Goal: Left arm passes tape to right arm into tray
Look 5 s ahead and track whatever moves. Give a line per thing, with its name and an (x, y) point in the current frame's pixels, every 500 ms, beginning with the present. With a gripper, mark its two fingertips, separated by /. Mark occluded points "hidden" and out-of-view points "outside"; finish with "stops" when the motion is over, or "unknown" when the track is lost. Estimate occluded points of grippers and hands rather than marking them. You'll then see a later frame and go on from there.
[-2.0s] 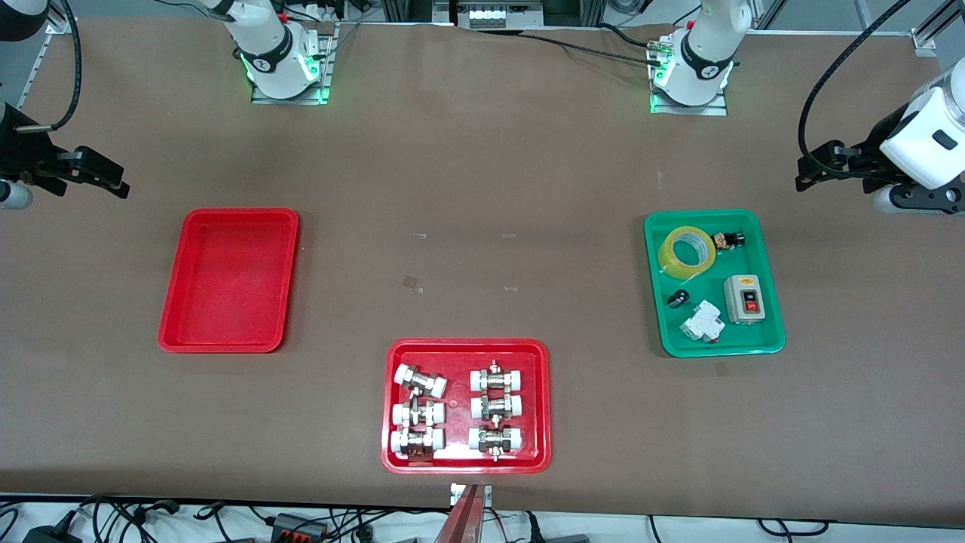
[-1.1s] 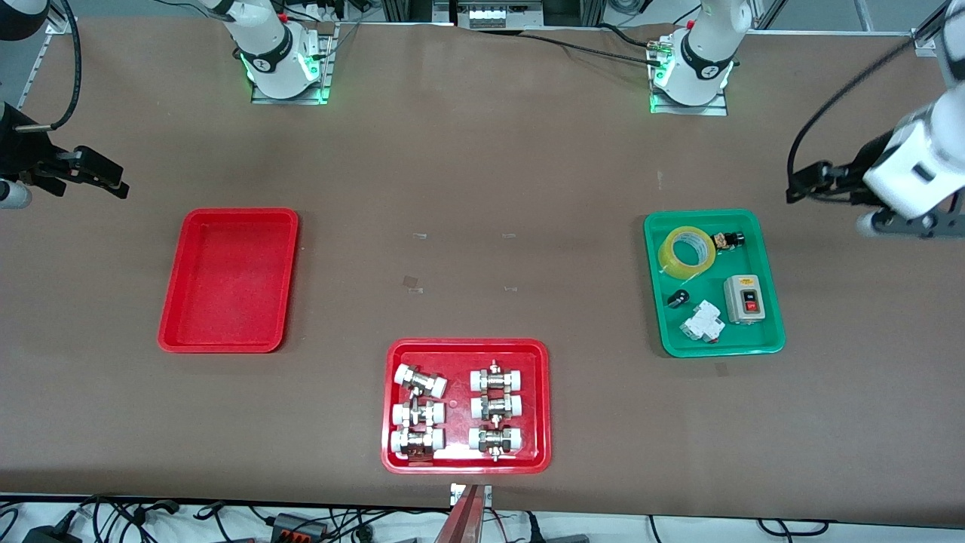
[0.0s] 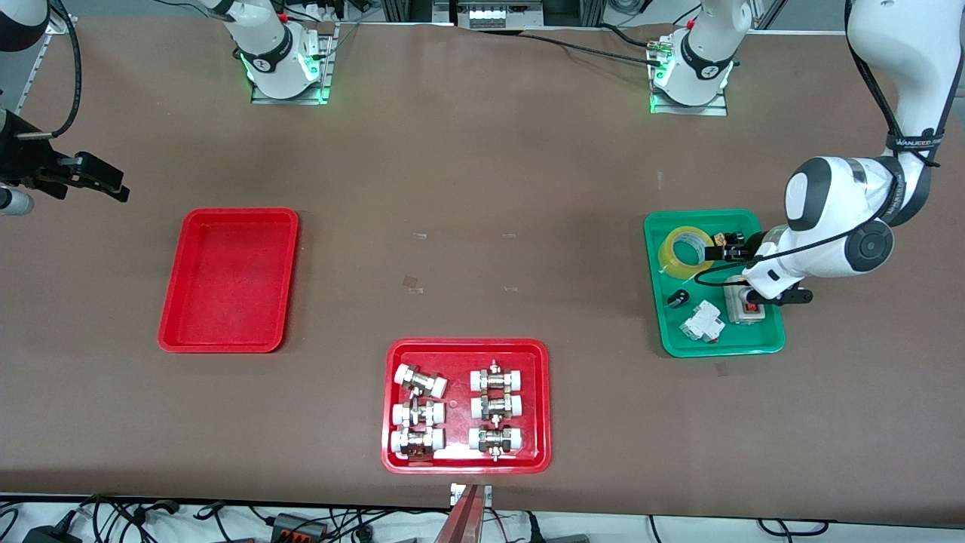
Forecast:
yellow tape roll: (686, 252) (686, 252) (686, 252) (685, 252) (685, 252) (717, 237) (740, 199) (604, 194) (479, 227) (425, 244) (399, 253)
robot's left gripper: (707, 255)/(746, 254) (698, 251)/(735, 247) (692, 248)/(725, 242) (698, 245)/(710, 243) (701, 248)/(710, 246) (738, 233)/(748, 233) (769, 198)/(780, 202) (626, 197)/(636, 202) (499, 229)/(508, 232) (436, 238)/(445, 239) (418, 246)/(427, 245)
robot's right gripper: (67, 194)/(124, 196) (67, 194)/(124, 197) (67, 194)/(124, 197) (67, 194)/(124, 197) (67, 194)/(124, 197) (67, 194)/(124, 197) (73, 197)/(129, 199) (131, 216)/(183, 214) (202, 233)/(245, 225) (280, 244)/(308, 227) (337, 256)/(360, 230)

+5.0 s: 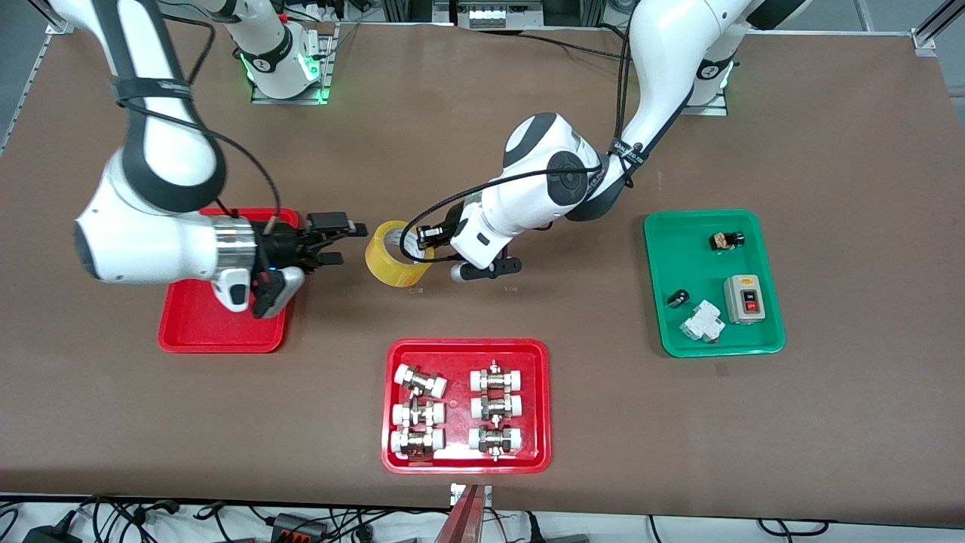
yellow tape roll: (398, 253) (397, 255) (397, 255) (397, 255) (386, 263) (375, 271) (350, 276) (295, 273) (241, 269) (234, 266) (228, 267)
robot's left gripper: (418, 245)/(426, 244) (416, 245)/(425, 244) (416, 245)/(425, 244) (416, 246)/(425, 244) (415, 250)/(429, 247) (461, 274)/(501, 264) (595, 247)/(641, 231) (697, 232)/(748, 212) (761, 230)/(822, 226) (771, 218)/(830, 214) (765, 225)/(824, 223)
robot's right gripper: (342, 257)/(365, 231) (362, 269)/(382, 241) (368, 269)/(387, 242) (379, 262)/(390, 246) (379, 263)/(390, 247) (379, 264)/(390, 248) (301, 292)/(310, 282) (219, 275)/(223, 273) (220, 268)/(223, 266) (218, 265)/(225, 261) (203, 269)/(219, 261)

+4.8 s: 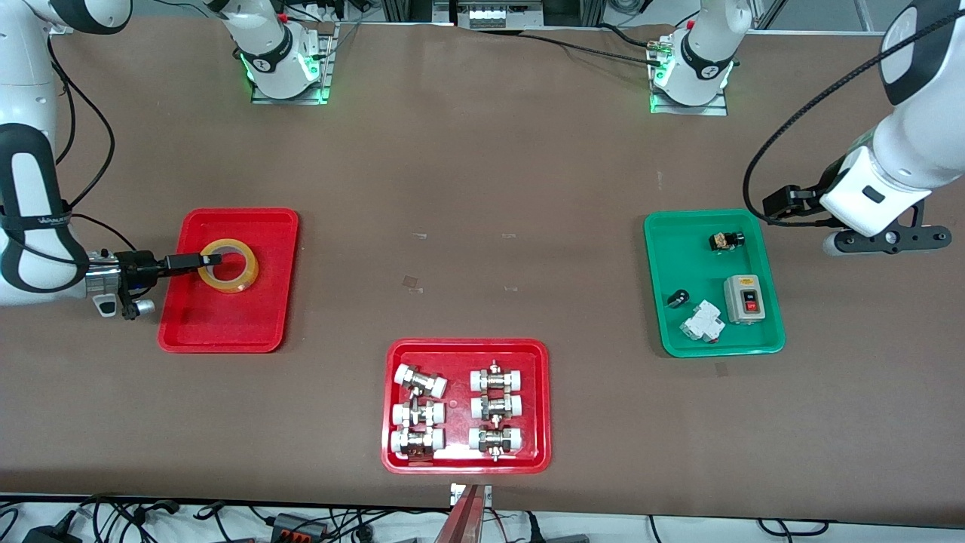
robot's right gripper: (208, 264)/(221, 258) (179, 287)/(204, 272) (131, 287)/(178, 281) (75, 266)/(132, 265) (45, 257)/(105, 258) (25, 243)/(89, 246) (58, 213)/(116, 215) (63, 209)/(121, 211) (63, 208)/(121, 209) (62, 203)/(120, 204) (60, 197)/(119, 198)

